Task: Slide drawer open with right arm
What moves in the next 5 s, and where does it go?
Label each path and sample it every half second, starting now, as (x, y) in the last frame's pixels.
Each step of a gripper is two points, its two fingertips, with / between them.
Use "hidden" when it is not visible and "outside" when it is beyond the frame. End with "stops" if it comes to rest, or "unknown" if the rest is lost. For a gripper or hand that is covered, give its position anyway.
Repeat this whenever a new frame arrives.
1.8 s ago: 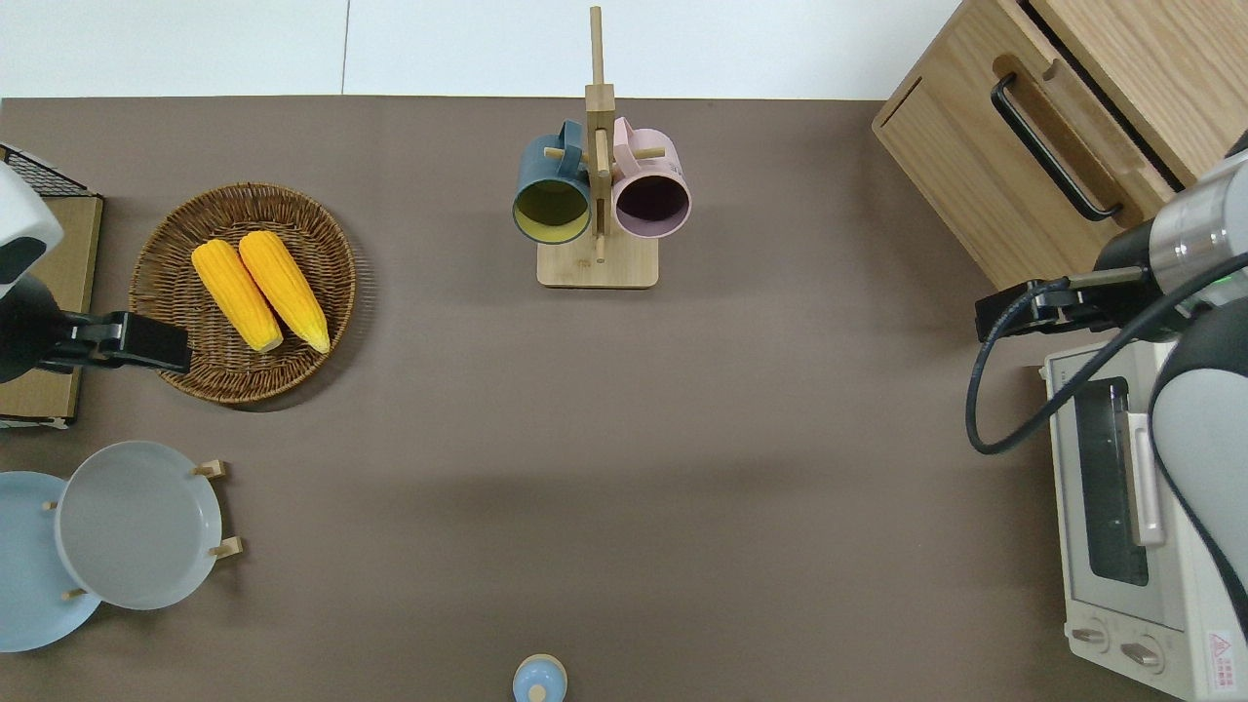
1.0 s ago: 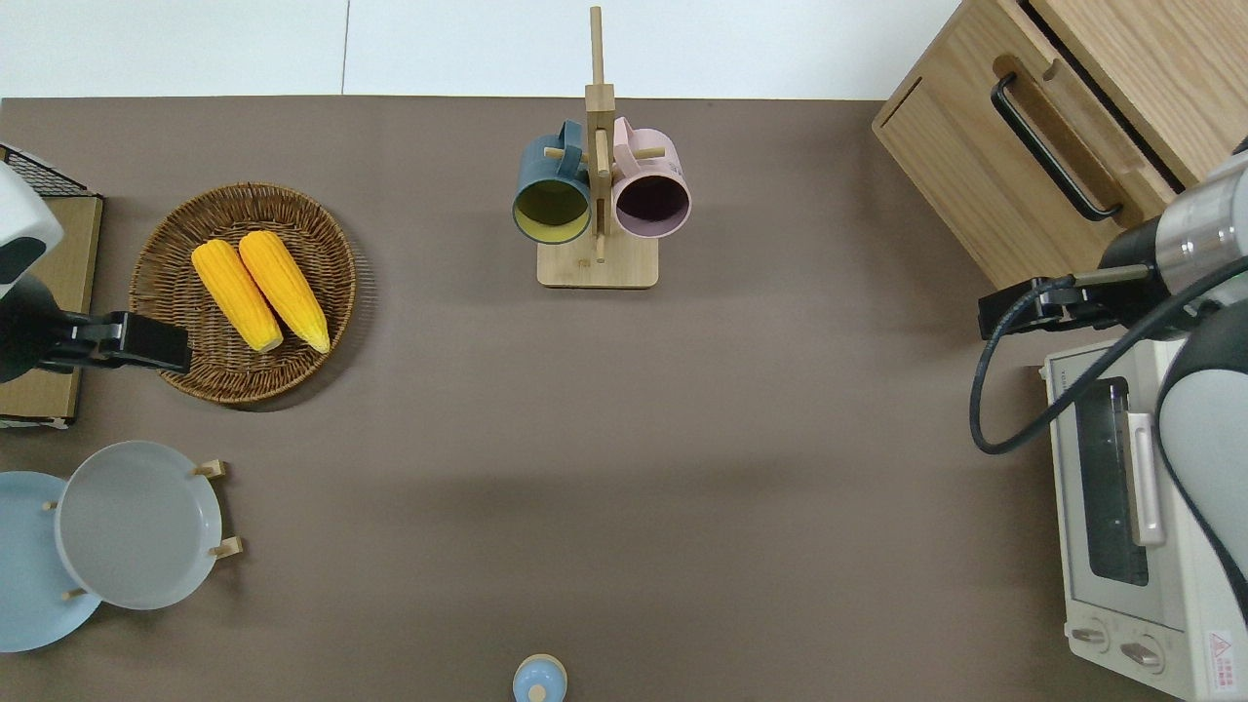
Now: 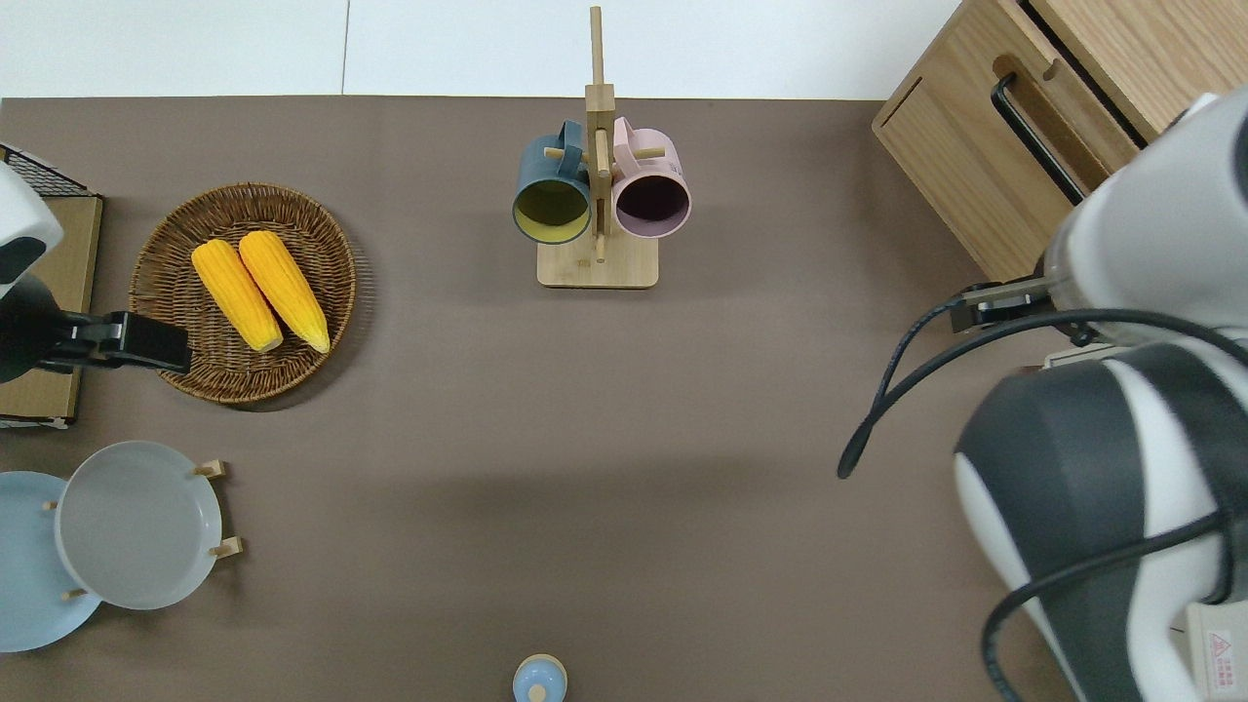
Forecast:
wooden drawer with black handle: (1176, 74) (1176, 74) (1176, 74) (1176, 74) (1176, 74) (1176, 74) (1176, 74) (1175, 75) (1172, 75) (1170, 76) (1111, 114)
robot's right gripper: (1126, 303)/(1006, 318) (1069, 274)/(951, 306) (993, 275)/(911, 306) (997, 208)/(931, 246) (1022, 161)/(962, 205) (1061, 134)/(1008, 181) (1086, 123)/(1031, 169) (1090, 125)/(1052, 156) (1076, 132)/(1065, 141) (1066, 136)/(1055, 145) (1006, 176)/(996, 184)

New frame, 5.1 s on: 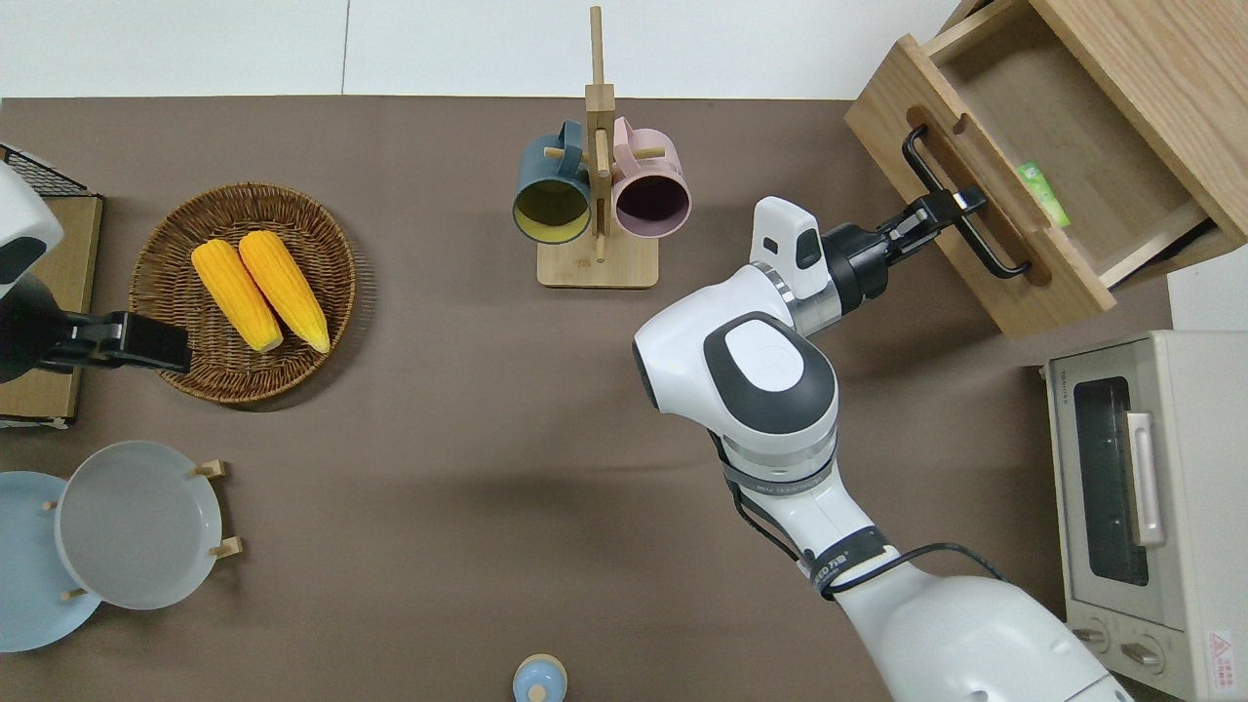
wooden drawer with black handle: (1088, 129) (1072, 140) (1036, 164) (1002, 187) (987, 198) stops
small green packet: (1037, 195) (1021, 206) (985, 230) (951, 253) (934, 264) stops
robot's right gripper: (990, 186)/(981, 194) (941, 218)/(933, 225) (908, 240)/(901, 247) (883, 259)/(876, 265) (873, 264)/(866, 270) (871, 251)/(849, 275) (869, 246)/(836, 279) (838, 259)/(804, 288) (834, 274)/(781, 300) (874, 287)/(790, 308) (992, 300)/(877, 310)

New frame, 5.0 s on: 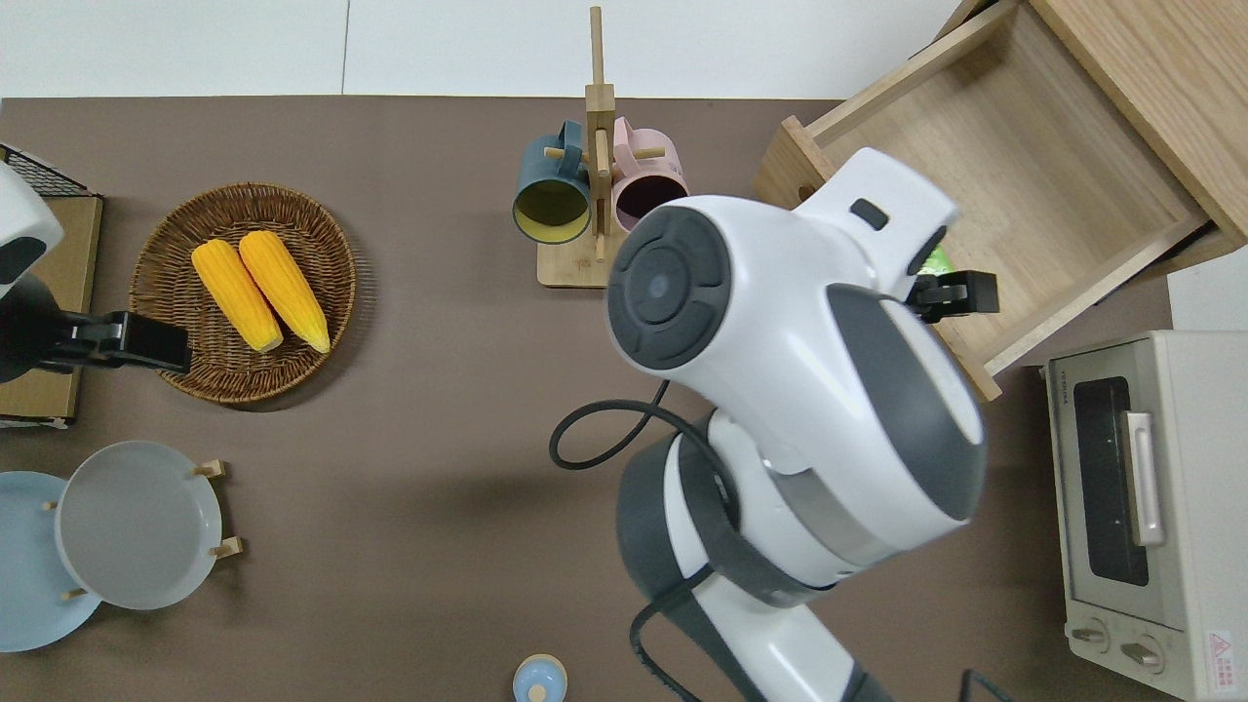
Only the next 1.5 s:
robot's right gripper: (992, 300)/(877, 310) (1111, 321)/(985, 311) (1161, 316)/(1046, 298) (1160, 319)/(1058, 301)

